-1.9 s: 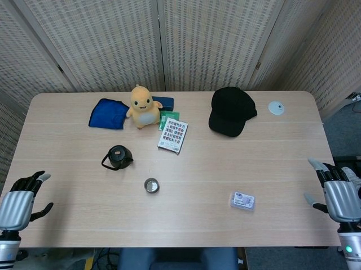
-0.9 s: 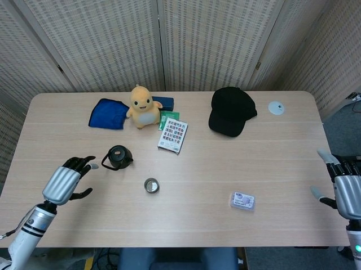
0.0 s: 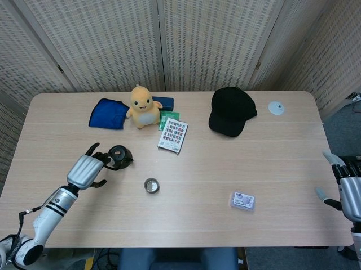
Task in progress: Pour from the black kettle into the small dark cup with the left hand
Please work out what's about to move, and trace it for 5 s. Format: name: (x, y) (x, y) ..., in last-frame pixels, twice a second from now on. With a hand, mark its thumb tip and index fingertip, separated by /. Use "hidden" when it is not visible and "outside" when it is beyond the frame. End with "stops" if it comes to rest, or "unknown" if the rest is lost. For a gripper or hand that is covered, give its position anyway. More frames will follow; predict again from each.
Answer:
left hand: (105, 181)/(113, 163) (107, 179)/(113, 163) (109, 179)/(115, 161) (110, 179)/(116, 161) (112, 179)/(117, 162) (113, 180)/(118, 163) (113, 182)/(119, 165) (113, 184)/(119, 166) (114, 186)/(119, 167) (120, 189)/(120, 168) (128, 187)/(119, 166)
right hand: (316, 188)/(323, 152) (317, 190)/(324, 153) (319, 190)/(327, 153) (321, 191)/(329, 153) (322, 191)/(330, 153) (323, 191)/(332, 154) (324, 192)/(333, 155) (325, 193)/(334, 155) stops

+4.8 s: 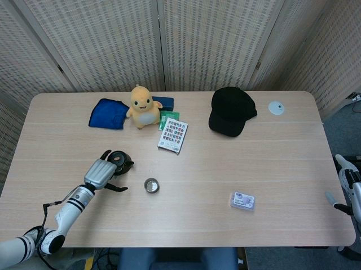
black kettle: (119, 163) (119, 166) (118, 168) (118, 171) (117, 171) (116, 168) (115, 168) (112, 168) (116, 174) (122, 178) (129, 179)
left hand: (127, 188)/(120, 167) (129, 185)/(119, 165) (129, 182)/(117, 166) (130, 176)/(114, 165) (130, 170)/(113, 165) (129, 167)/(111, 165) (128, 165)/(109, 164) (125, 166)/(106, 164) (129, 174)/(110, 171) (137, 178)/(119, 176) (145, 177)/(129, 177)

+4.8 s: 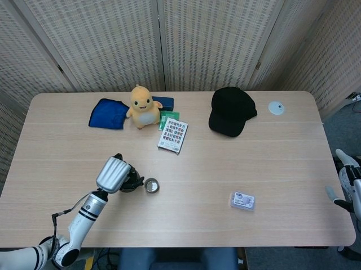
black kettle: (127, 179) (131, 178) (133, 177) (134, 175) (137, 175) (138, 174) (138, 172) (139, 170) stops
left hand: (143, 178)/(126, 177) (148, 177)/(134, 176) (150, 176)/(136, 175) (152, 176)/(139, 175) (155, 177)/(142, 176) (155, 175)/(144, 175) (155, 175)/(145, 175) (156, 176)/(146, 176) (157, 177)/(148, 177) stops
right hand: (327, 187)/(337, 150) (329, 188)/(340, 151) (331, 188)/(342, 151) (333, 189)/(345, 152) (335, 190)/(347, 153) (337, 190)/(350, 154) (338, 191)/(351, 154) (340, 191)/(353, 155) (341, 192)/(355, 155) stops

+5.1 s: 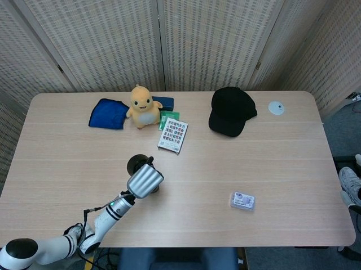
black kettle: (141, 169) (140, 168) (140, 170) (136, 165) (131, 165) (128, 168) (128, 169) (128, 170) (128, 170) (131, 170) (131, 170)
left hand: (159, 178)/(149, 177) (157, 177)/(148, 175) (157, 174)/(147, 173) (150, 163)/(138, 163) (143, 158)/(128, 160) (140, 159)/(124, 163) (141, 161)/(124, 165) (143, 164)/(126, 165) (145, 167)/(131, 160) (144, 167)/(134, 154) (135, 168)/(130, 147)

